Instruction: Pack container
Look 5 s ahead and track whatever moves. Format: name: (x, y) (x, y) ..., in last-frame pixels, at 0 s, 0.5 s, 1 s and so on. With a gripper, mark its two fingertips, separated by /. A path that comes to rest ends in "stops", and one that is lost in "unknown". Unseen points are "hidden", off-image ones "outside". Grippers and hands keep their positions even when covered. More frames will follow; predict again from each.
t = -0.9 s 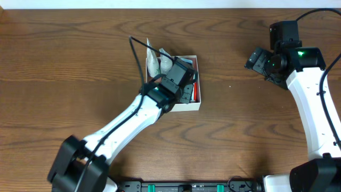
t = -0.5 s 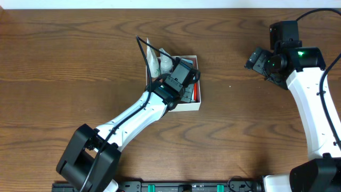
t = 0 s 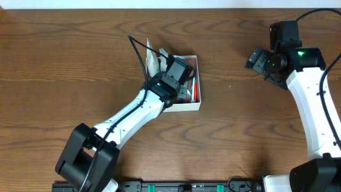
robot's left gripper: (173, 81)/(177, 82) (171, 72)/(179, 73) (124, 88)/(156, 94) (77, 127)/(112, 129) (69, 105)/(97, 95) (84, 107)/(111, 102) (83, 111)/(111, 106) stops
robot's right gripper: (253, 63)/(278, 78) (253, 63)/(278, 78) (253, 63)/(278, 78) (253, 63)/(278, 78) (253, 63)/(278, 78) (253, 63)/(278, 78) (253, 63)/(278, 78) (253, 63)/(278, 78) (254, 62)/(279, 77) (268, 62)/(295, 74) (258, 98)/(288, 99)

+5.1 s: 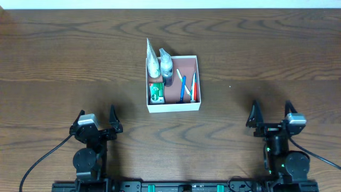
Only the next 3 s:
robot's right gripper: (256, 100)/(286, 101) (254, 105)/(283, 107) stops

